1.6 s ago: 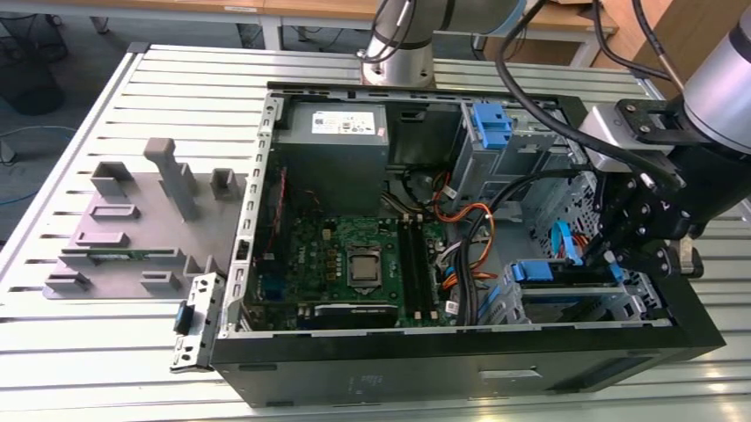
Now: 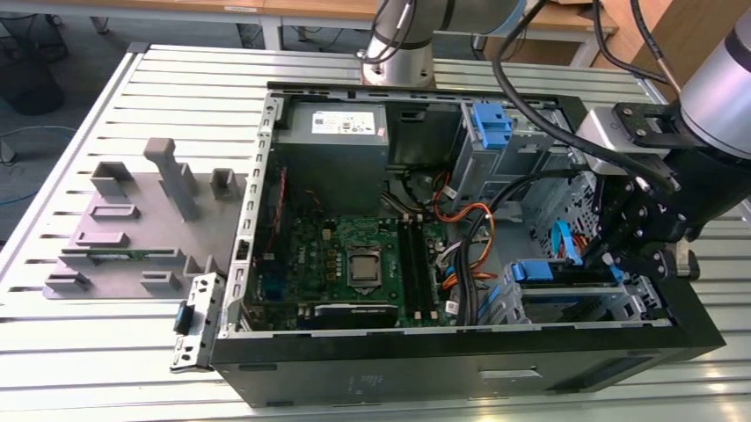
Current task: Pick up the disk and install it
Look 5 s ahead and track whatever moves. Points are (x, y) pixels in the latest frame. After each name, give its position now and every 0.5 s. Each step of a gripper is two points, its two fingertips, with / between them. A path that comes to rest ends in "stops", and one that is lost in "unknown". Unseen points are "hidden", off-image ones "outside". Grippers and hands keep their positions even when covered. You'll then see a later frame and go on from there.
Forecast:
black robot gripper: (581, 259)/(588, 266) (580, 260)/(587, 267) (580, 260)/(587, 267) (580, 260)/(587, 267) (580, 260)/(587, 267) (580, 260)/(587, 268) (581, 260)/(588, 268) (583, 258)/(590, 267) (590, 248)/(597, 259) stops

